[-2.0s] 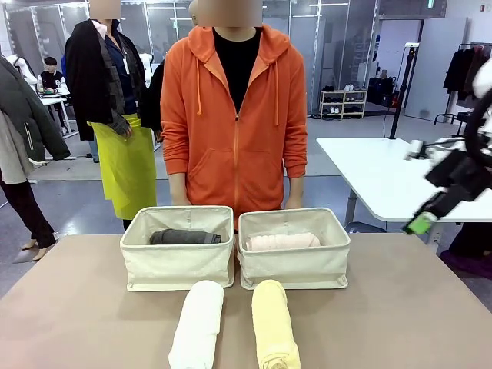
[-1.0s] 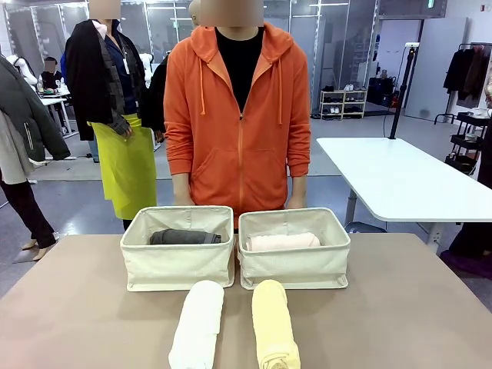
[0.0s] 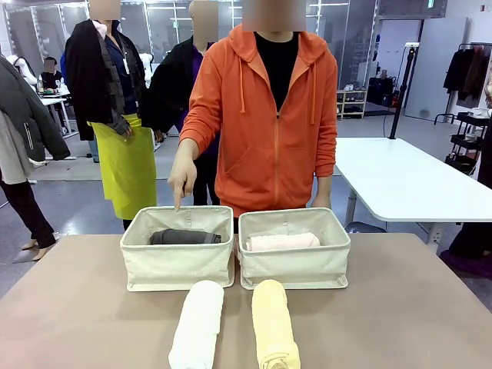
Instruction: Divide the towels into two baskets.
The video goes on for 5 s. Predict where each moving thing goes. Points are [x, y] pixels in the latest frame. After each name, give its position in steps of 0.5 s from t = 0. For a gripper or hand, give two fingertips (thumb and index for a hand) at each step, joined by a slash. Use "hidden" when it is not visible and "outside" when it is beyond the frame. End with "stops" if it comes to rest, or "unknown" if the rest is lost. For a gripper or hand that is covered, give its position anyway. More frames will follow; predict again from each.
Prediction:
hand on the left: [187, 194]/[177, 211] [188, 196]/[178, 213] [182, 195]/[172, 213] [175, 196]/[166, 214] [174, 197]/[165, 215] [175, 195]/[165, 215] stops
hand on the right: [312, 214]/[317, 223] [309, 214]/[314, 223] [292, 214]/[297, 223] [276, 215]/[281, 224] [277, 215]/[283, 224] [283, 214]/[288, 224] stops
robot's left gripper: outside [2, 265]/[9, 275] [94, 269]/[85, 280] [159, 278]/[133, 289] [177, 287]/[148, 298] [179, 287]/[150, 300] [206, 299]/[172, 313] [213, 308]/[178, 322] [217, 323]/[184, 334] [216, 326]/[195, 332] [213, 321]/[194, 325]

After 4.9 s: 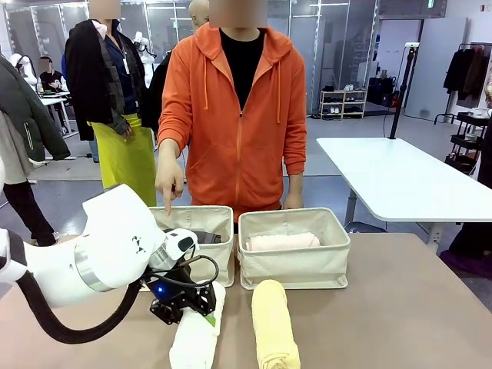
rolled white towel: [198, 327] [181, 304] [178, 294] [178, 274] [178, 253] [177, 245] [173, 226] [180, 220] [185, 217] [187, 227] hidden
hand on the left: [178, 198]/[168, 216] [180, 194]/[171, 214] [181, 194]/[171, 214] [181, 194]/[171, 214] [181, 194]/[171, 214] [181, 194]/[171, 214] [182, 195]/[173, 214] [183, 196]/[174, 214] [188, 198]/[180, 215] [205, 207]/[197, 216] [202, 212]/[196, 220]
robot's left gripper: [215, 323]/[196, 329] [200, 302]/[179, 303] [197, 290]/[176, 290] [195, 289]/[175, 286] [188, 270]/[176, 256] [182, 255]/[177, 237] [177, 231]/[172, 216] [182, 216]/[182, 202] [187, 226]/[187, 213] [188, 236]/[189, 218] [188, 234]/[189, 212]

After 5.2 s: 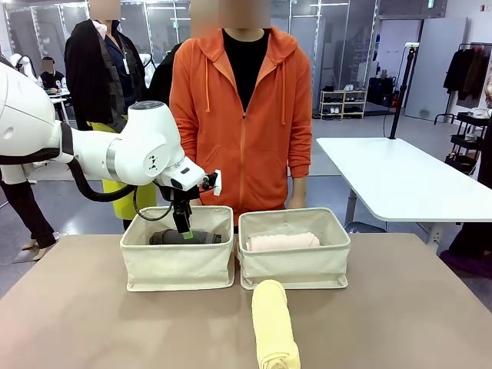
hand on the left: [201, 214]/[195, 222] [197, 214]/[191, 222] [191, 214]/[186, 223] [188, 214]/[183, 223] [188, 214]/[182, 223] [188, 214]/[182, 223] [190, 214]/[185, 223] [194, 209]/[188, 219] [189, 192]/[183, 204] [188, 186]/[180, 200] [188, 187]/[179, 203]
hand on the right: [288, 215]/[293, 224] [282, 215]/[287, 224] [279, 214]/[284, 224] [276, 215]/[281, 224] [274, 215]/[280, 224] [275, 215]/[280, 225] [278, 216]/[283, 225] [285, 215]/[290, 224] [298, 214]/[303, 223] stops
robot's left gripper: [189, 235]/[190, 213] [189, 235]/[190, 213] [189, 233]/[190, 211] [170, 216]/[169, 201] [111, 214]/[113, 213] outside outside stops

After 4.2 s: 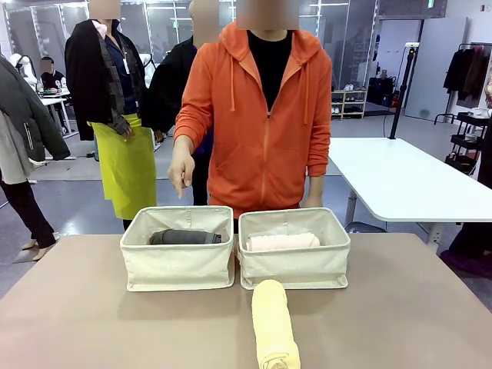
hand on the left: [188, 185]/[181, 198] [188, 187]/[179, 201] [188, 188]/[178, 205] [188, 189]/[177, 208] [185, 190]/[176, 209] stops
hand on the right: [303, 214]/[308, 223] [300, 214]/[305, 223] [297, 214]/[303, 223] [294, 214]/[300, 224] [287, 214]/[293, 223] [282, 214]/[287, 223] stops
robot's right gripper: outside outside outside [456, 287]/[455, 267] [395, 309]/[382, 296] [360, 312]/[338, 303] [316, 313]/[287, 307] [299, 318]/[267, 313] [289, 318]/[256, 311] [280, 329]/[251, 326] [270, 330]/[256, 330]

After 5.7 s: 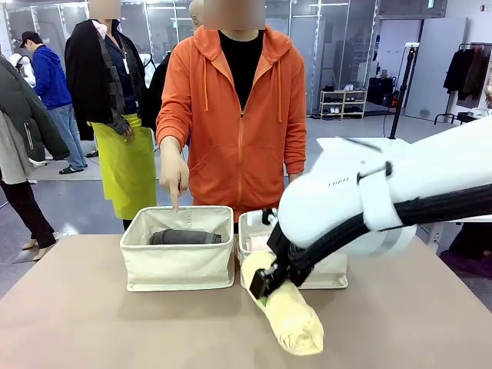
rolled yellow towel: [282, 304] [280, 292] [281, 291] [245, 261] [204, 220] [188, 212] [187, 224] [186, 239] stops
hand on the left: [183, 193]/[176, 213] [183, 194]/[176, 214] [182, 193]/[175, 213] [182, 193]/[175, 213] [181, 193]/[175, 213] [181, 194]/[175, 213] [182, 201]/[176, 216] [181, 210]/[175, 219] [185, 212]/[180, 222] stops
robot's right gripper: [273, 307]/[261, 310] [268, 286]/[257, 289] [271, 291]/[259, 294] [234, 263]/[225, 270] [196, 223]/[194, 232] [184, 215]/[183, 223] [184, 222]/[184, 236] [181, 217]/[181, 236] stops

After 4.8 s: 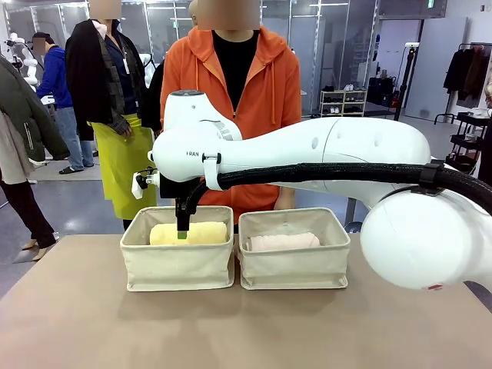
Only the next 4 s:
robot's right gripper: [182, 214]/[181, 235] [182, 213]/[181, 234] [211, 190]/[201, 203] [277, 185]/[263, 184] [351, 202]/[350, 185] [434, 246]/[435, 213] outside outside outside

